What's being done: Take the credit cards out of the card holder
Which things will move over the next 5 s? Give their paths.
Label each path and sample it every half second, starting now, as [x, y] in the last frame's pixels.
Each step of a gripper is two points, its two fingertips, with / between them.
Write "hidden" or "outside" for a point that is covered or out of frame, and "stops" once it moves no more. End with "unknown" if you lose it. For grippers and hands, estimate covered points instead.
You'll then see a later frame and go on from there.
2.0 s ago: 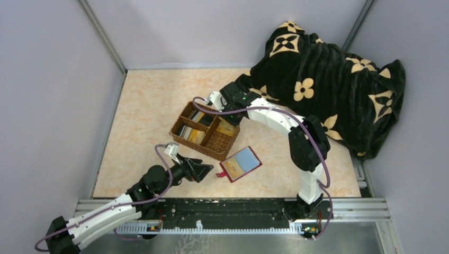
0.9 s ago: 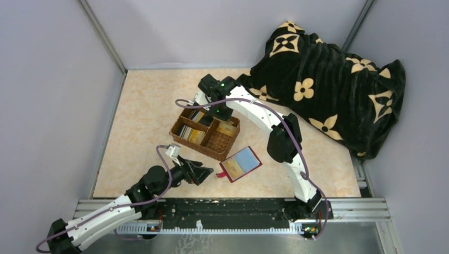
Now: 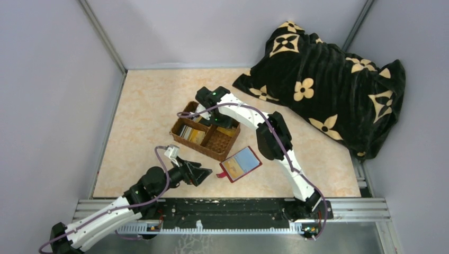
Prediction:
robot's left gripper: [201, 164]/[211, 170] [199, 165]/[210, 170] [199, 165]/[210, 170] [199, 164]/[210, 170] [199, 164]/[210, 170] [200, 165]/[211, 170] [216, 172]/[225, 178] [231, 175]/[240, 180] [218, 177]/[228, 180] [214, 174]/[225, 175] [225, 173]/[234, 175]
robot's right gripper: [230, 128]/[230, 128] [232, 124]/[232, 124] [232, 125]/[234, 119] [231, 121]/[234, 115] [231, 115]/[234, 109] [249, 101]/[254, 99] [260, 147]/[260, 147] [258, 157]/[258, 157] [254, 167]/[254, 167] [247, 167]/[247, 167] [235, 166]/[238, 164]

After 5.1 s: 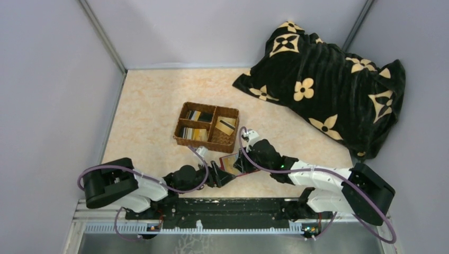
red card holder: [237, 163] [238, 163] [238, 163] [236, 163] [237, 162] [234, 159] [236, 160] [239, 165] [242, 168] stops
gold credit card: [229, 165] [230, 165] [231, 165] [228, 165] [229, 165] [225, 163] [227, 165] [234, 168] [238, 170] stops
robot's left gripper: [226, 173]/[235, 175] [227, 173]/[235, 173] [226, 175]/[233, 174] [227, 175]/[233, 174] [227, 175]/[233, 173] [227, 175]/[233, 173] [228, 175]/[234, 173] [226, 173]/[232, 172] [232, 167]/[239, 167] stops
robot's right gripper: [234, 165]/[237, 163] [236, 168]/[238, 167] [239, 170]/[241, 169] [235, 169]/[238, 168] [234, 169]/[236, 168] [230, 172]/[231, 171] [233, 173]/[233, 173] [240, 173]/[240, 173] [242, 174]/[242, 174] stops

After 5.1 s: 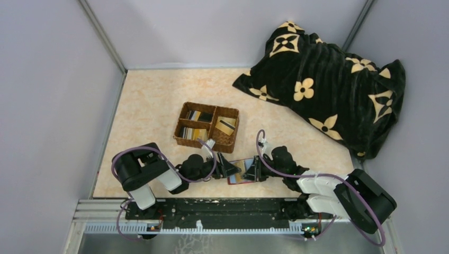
gold credit card: [240, 171] [241, 171] [243, 170] [247, 168] [253, 164] [249, 154] [247, 151] [245, 150] [244, 149] [243, 147] [243, 142]
robot's left gripper: [234, 170]/[241, 170] [234, 171]/[241, 170] [235, 171]/[241, 170] [235, 171]/[242, 170] [234, 171]/[240, 171] [234, 160]/[238, 163] [235, 153]/[241, 157] [241, 147]/[244, 151] [241, 149]/[244, 152] [241, 150]/[242, 151] [242, 147]/[242, 147]
robot's right gripper: [242, 176]/[243, 176] [244, 175]/[244, 175] [247, 172]/[247, 172] [250, 171]/[250, 171] [258, 165]/[258, 165] [257, 154]/[257, 154] [252, 154]/[252, 154] [251, 154]/[251, 154] [251, 152]/[251, 152] [251, 150]/[251, 150] [252, 149]/[254, 149]

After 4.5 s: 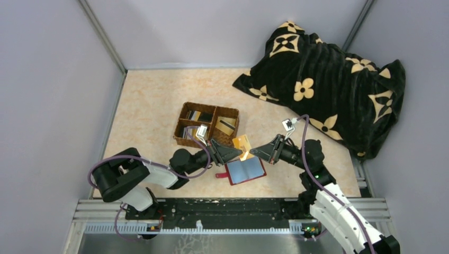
gold credit card: [243, 147] [243, 142] [216, 112] [198, 125] [199, 125] [201, 128] [201, 128] [200, 127] [200, 130] [201, 134] [201, 139]
robot's left gripper: [242, 150]/[242, 151] [241, 144]/[241, 144] [213, 117]/[213, 117] [199, 128]/[199, 128] [198, 130]/[198, 130] [199, 131]/[199, 131] [199, 127]/[199, 127] [196, 130]/[196, 130] [196, 133]/[196, 133] [204, 138]/[204, 138] [207, 140]/[212, 141]

